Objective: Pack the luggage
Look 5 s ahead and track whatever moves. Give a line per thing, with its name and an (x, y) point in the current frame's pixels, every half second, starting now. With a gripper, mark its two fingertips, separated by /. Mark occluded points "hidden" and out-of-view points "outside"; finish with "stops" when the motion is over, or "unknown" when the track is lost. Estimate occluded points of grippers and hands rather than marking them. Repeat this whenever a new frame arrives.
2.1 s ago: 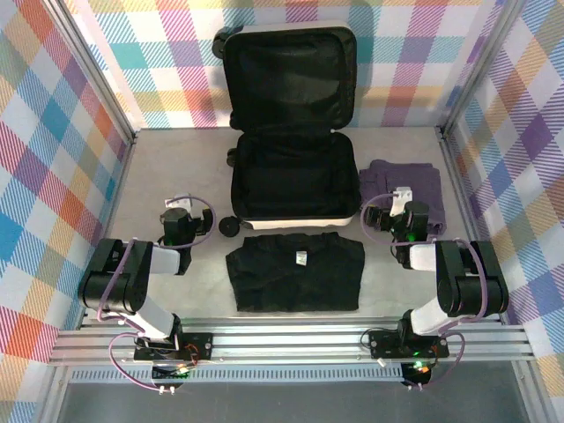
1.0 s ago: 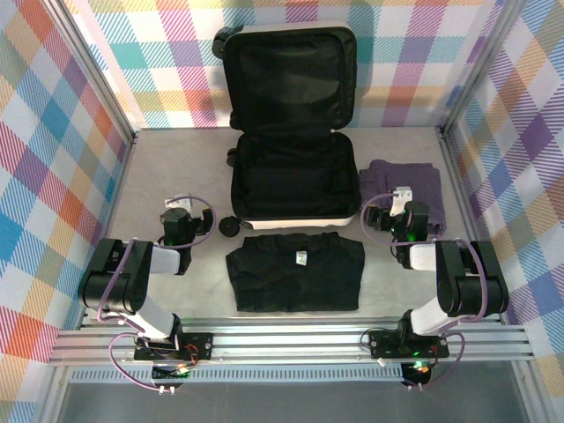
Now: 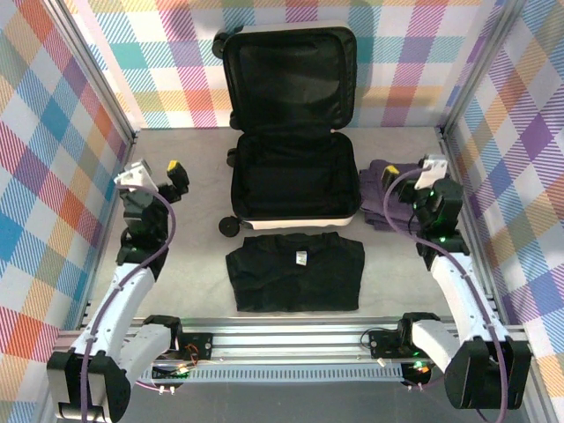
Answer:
folded black shirt: (296, 272) (296, 272) (296, 272) (296, 272) (296, 272) (298, 272) (300, 271) (298, 269) (294, 260) (289, 242) (290, 209)
left gripper: (173, 164)/(129, 168) (201, 189)/(190, 205) (235, 255)/(218, 275) (253, 258)/(219, 282) (262, 258)/(227, 279) (273, 259)/(238, 277) (278, 260)/(246, 275) (273, 261)/(258, 271) (268, 252)/(264, 259) (265, 229)/(262, 234) (265, 195)/(262, 200)
right gripper: (390, 168)/(426, 165) (366, 201)/(382, 217) (339, 254)/(359, 269) (335, 261)/(366, 279) (332, 262)/(364, 280) (327, 265)/(358, 281) (321, 266)/(347, 279) (318, 265)/(330, 274) (314, 254)/(318, 260) (310, 228)/(314, 234) (312, 193)/(316, 199)

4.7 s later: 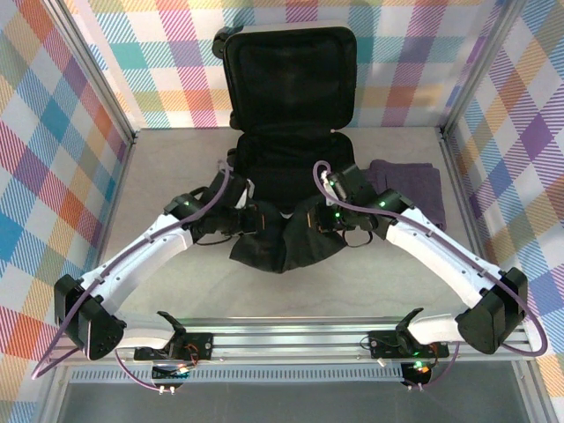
folded black shirt: (287, 234) (293, 191) (294, 186) stops
left gripper: (264, 219)/(261, 225) (265, 178)/(263, 183) (266, 174)/(263, 179) (269, 167)/(259, 176) (274, 159)/(255, 173) (281, 161)/(260, 174) (282, 169)/(266, 180) (276, 174)/(268, 181) (271, 167)/(263, 174) (264, 164)/(258, 171) (255, 174)/(248, 181)
right gripper: (308, 218)/(313, 224) (314, 177)/(318, 182) (314, 171)/(319, 176) (313, 165)/(323, 173) (312, 158)/(331, 169) (308, 155)/(333, 167) (302, 167)/(325, 177) (315, 169)/(333, 179) (340, 162)/(362, 176) (362, 162)/(386, 180) (369, 190)/(393, 210)

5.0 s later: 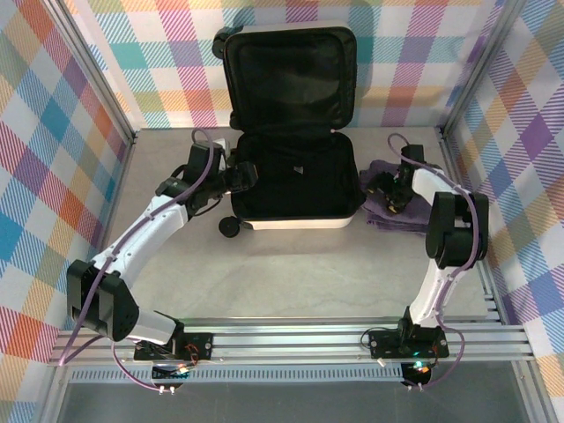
folded purple garment: (403, 197) (401, 220) (398, 243) (392, 263) (370, 268) (361, 270) stops
left gripper: (255, 174)/(248, 181) (278, 192)/(269, 199) (302, 210)/(291, 217) (320, 226)/(306, 234) (314, 235)/(293, 245) (320, 240)/(294, 249) (330, 243)/(302, 251) (338, 246)/(310, 254) (342, 244)/(316, 252) (342, 252)/(322, 257) (340, 262)/(328, 265)
right gripper: (369, 190)/(393, 210) (366, 212)/(391, 232) (363, 234)/(389, 255) (356, 250)/(383, 271) (333, 243)/(364, 260) (352, 243)/(384, 264) (371, 253)/(405, 279) (374, 264)/(408, 294) (374, 268)/(402, 292) (373, 268)/(396, 287) (372, 267)/(389, 281)

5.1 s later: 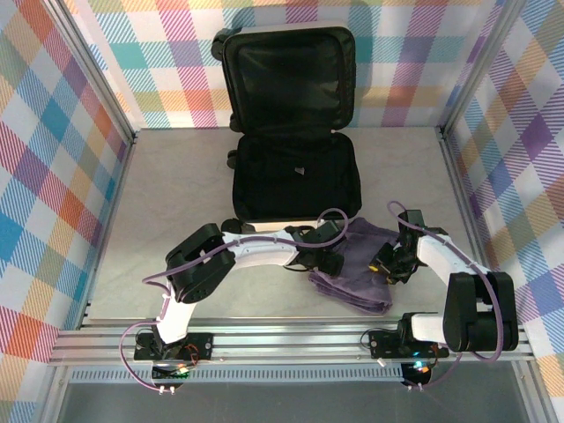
folded purple garment: (358, 266) (357, 264) (354, 263) (348, 229) (334, 192) (311, 151) (292, 136) (283, 155) (291, 175) (294, 176) (297, 176)
left gripper: (340, 264)/(330, 266) (337, 263)/(331, 265) (336, 263)/(330, 264) (325, 235)/(319, 237) (310, 209)/(305, 212) (290, 186)/(286, 190) (264, 173)/(260, 179) (256, 173)/(252, 180) (258, 173)/(252, 183) (269, 173)/(259, 184) (280, 174)/(268, 186)
right gripper: (372, 267)/(388, 280) (374, 263)/(383, 271) (371, 256)/(378, 263) (363, 218)/(369, 225) (346, 178)/(351, 186) (317, 138)/(322, 146) (291, 120)/(295, 128) (282, 137)/(287, 143) (307, 160)/(314, 166) (312, 149)/(321, 158) (315, 145)/(328, 156)

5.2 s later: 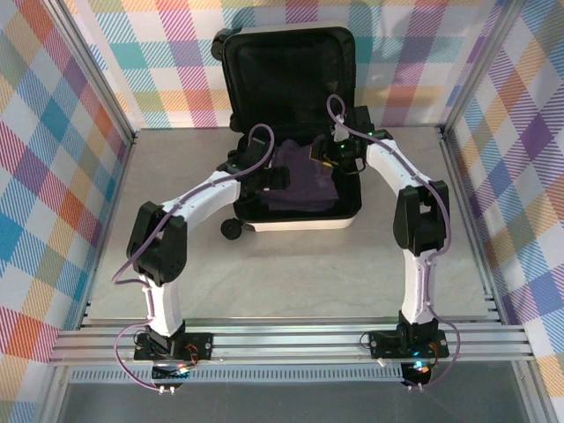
left gripper: (287, 178)/(274, 189) (289, 179)/(277, 190) (292, 169)/(280, 180) (298, 154)/(283, 165) (296, 155)/(282, 166) (281, 151)/(268, 163) (256, 180)/(245, 189) (247, 200)/(235, 208) stops
right gripper: (311, 153)/(327, 165) (312, 160)/(327, 171) (311, 167)/(326, 178) (309, 177)/(325, 188) (308, 182)/(324, 192) (310, 171)/(326, 182) (316, 148)/(332, 159) (327, 123)/(342, 131) (338, 101)/(352, 102) (349, 86)/(363, 83) (360, 100)/(373, 100)

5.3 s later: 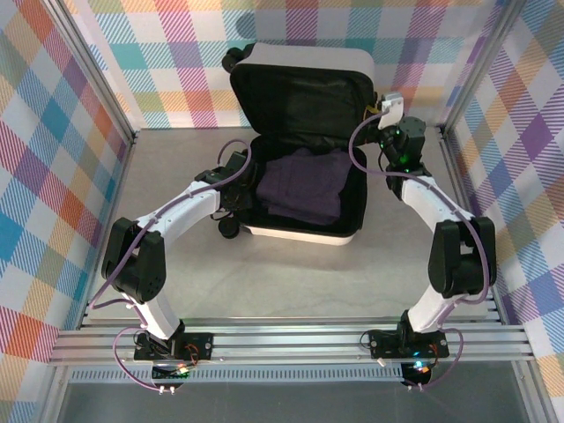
white hard-shell suitcase: (300, 142) (303, 148) (305, 154) (304, 162) (303, 173) (300, 184) stops
left gripper: (251, 199)/(236, 208) (249, 197)/(235, 207) (248, 196)/(234, 206) (240, 192)/(224, 204) (227, 190)/(211, 204) (219, 197)/(201, 212) (222, 216)/(204, 228) (230, 219)/(213, 232) (231, 207)/(217, 222) (229, 192)/(217, 210) (226, 177)/(216, 198)
right gripper: (368, 108)/(379, 110) (371, 121)/(382, 122) (374, 133)/(386, 133) (376, 147)/(389, 145) (377, 166)/(393, 161) (384, 179)/(412, 173) (374, 186)/(398, 193) (366, 183)/(383, 199) (364, 185)/(381, 201) (360, 195)/(380, 211) (357, 204)/(378, 220)

